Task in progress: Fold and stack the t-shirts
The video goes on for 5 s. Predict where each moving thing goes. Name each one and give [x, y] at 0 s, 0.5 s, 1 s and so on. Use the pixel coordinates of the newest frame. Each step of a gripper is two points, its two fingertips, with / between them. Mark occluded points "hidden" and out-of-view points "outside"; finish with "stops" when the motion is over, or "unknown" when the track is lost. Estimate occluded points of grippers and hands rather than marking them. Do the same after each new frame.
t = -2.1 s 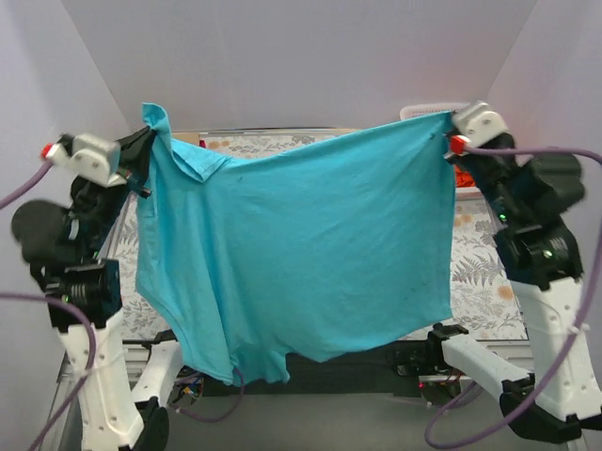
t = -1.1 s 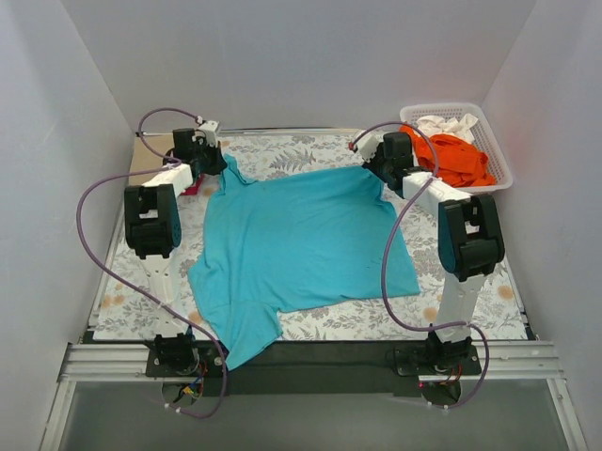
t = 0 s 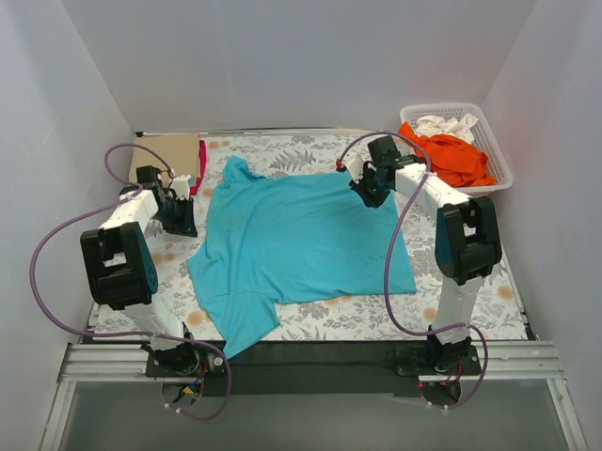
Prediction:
turquoise t-shirt: [296, 245] [296, 245] [296, 247] [296, 249] [296, 250] [296, 252] [297, 254] [298, 257] stops
robot's left gripper: [194, 235]/[198, 235] [199, 242]/[203, 242] [205, 244]/[209, 244] [185, 252]/[189, 252] [181, 244]/[186, 243] [211, 190]/[221, 189] [233, 181]/[236, 181] [284, 188]/[286, 189] [237, 193]/[248, 194] [220, 209]/[232, 210] [224, 220]/[227, 220]
robot's right gripper: [366, 205]/[368, 202] [369, 218]/[371, 215] [371, 219]/[372, 217] [377, 223]/[378, 221] [386, 238]/[386, 237] [388, 239]/[388, 237] [387, 236]/[387, 235] stops

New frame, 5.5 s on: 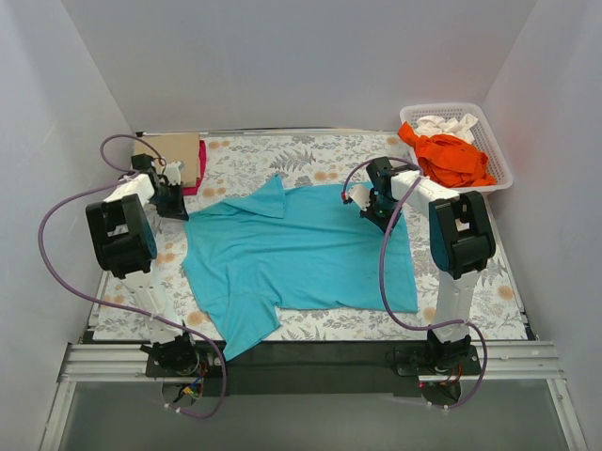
robot's left gripper: [185, 219]/[187, 219] [208, 185]/[218, 188] [273, 200]/[282, 206] [277, 204]/[287, 211] [277, 210]/[285, 216] [252, 190]/[257, 193] [246, 178]/[253, 181] [283, 208]/[291, 213] [276, 212]/[282, 216] [255, 191]/[257, 192] [227, 165]/[229, 166]

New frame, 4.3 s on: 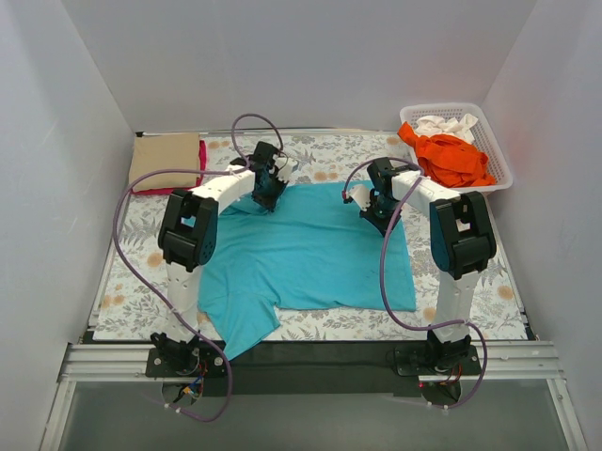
turquoise t-shirt: [296, 257] [295, 252] [295, 248] [293, 243] stops
robot's left gripper: [270, 208]/[272, 210] [228, 165]/[230, 166] [221, 157]/[223, 158] [220, 147]/[231, 152] [189, 178]/[193, 178] [195, 198]/[199, 198] [189, 215]/[192, 215] [190, 194]/[198, 195] [208, 164]/[222, 166] [219, 159]/[236, 162] [230, 161]/[237, 163]
robot's right gripper: [385, 237]/[386, 236] [385, 237]/[386, 236] [385, 237]/[386, 236] [380, 220]/[381, 218] [380, 191]/[381, 190] [385, 195]/[386, 194] [389, 194]/[389, 193] [381, 190]/[385, 184] [381, 179]/[388, 171] [387, 185]/[397, 175] [388, 182]/[389, 181]

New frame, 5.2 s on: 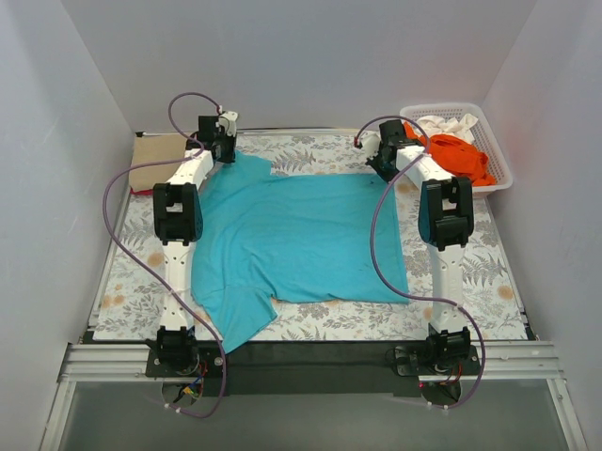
turquoise t-shirt: [291, 241] [290, 236] [289, 243] [288, 251] [288, 256] stops
robot's left gripper: [232, 156]/[234, 156] [235, 145]/[237, 145] [227, 147]/[229, 147] [226, 191]/[228, 192] [223, 224]/[225, 225] [218, 225]/[220, 226] [213, 208]/[222, 213] [236, 204]/[244, 209] [243, 205]/[251, 210] [244, 211]/[246, 212] [235, 211]/[236, 212]
robot's right gripper: [388, 179]/[389, 178] [388, 172]/[389, 171] [389, 173]/[389, 172] [389, 194]/[390, 193] [395, 201]/[395, 200] [395, 204]/[396, 203] [396, 210]/[398, 205] [397, 207]/[397, 206] [397, 205]/[397, 204] stops

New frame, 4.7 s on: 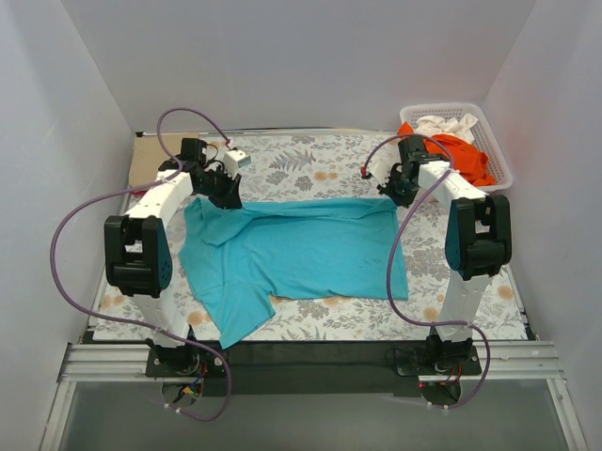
turquoise t-shirt: [288, 258] [288, 259] [288, 259] [288, 256] [290, 246] [291, 241] stops
robot's left gripper: [240, 205]/[242, 207] [232, 212]/[233, 213] [229, 219]/[234, 224] [204, 203]/[211, 204] [199, 200]/[202, 201] [206, 187]/[214, 188] [228, 195]/[237, 200] [243, 241]/[249, 246] [225, 244]/[233, 250] [209, 271]/[219, 282] [206, 269]/[217, 280]
robot's right gripper: [397, 205]/[398, 204] [401, 203]/[402, 202] [397, 221]/[402, 208] [383, 199]/[385, 196] [388, 204]/[390, 202] [380, 195]/[389, 182] [380, 214]/[387, 200] [390, 260]/[393, 253] [400, 259]/[403, 250] [403, 274]/[408, 257] [404, 274]/[406, 265]

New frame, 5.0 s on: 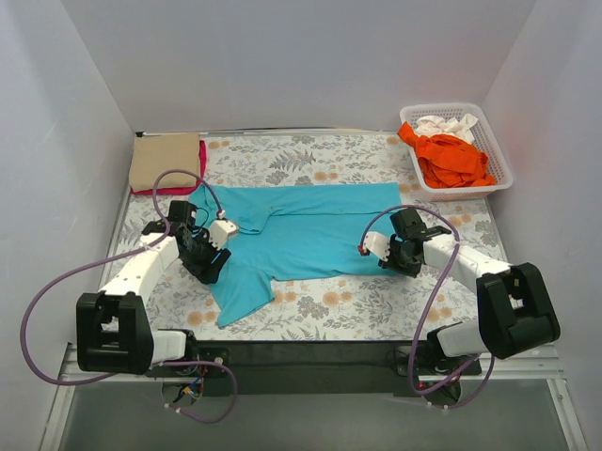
turquoise t-shirt: [292, 241] [292, 241] [293, 235] [294, 230] [294, 226] [293, 226] [293, 226] [293, 225] [293, 224] stops
robot's left gripper: [206, 269]/[216, 281] [207, 281]/[212, 286] [199, 289]/[201, 291] [193, 245]/[195, 247] [197, 226]/[198, 227] [196, 221]/[204, 225] [224, 255]/[231, 261] [223, 262]/[233, 268] [229, 244]/[231, 245] [233, 194]/[235, 195] [234, 185]/[237, 186]
robot's right gripper: [405, 273]/[407, 266] [407, 268]/[407, 267] [412, 273]/[412, 272] [414, 249]/[414, 248] [406, 227]/[406, 225] [400, 221]/[405, 204] [399, 225]/[404, 215] [401, 228]/[406, 218] [403, 228]/[409, 218] [405, 228]/[411, 217] [400, 224]/[406, 216]

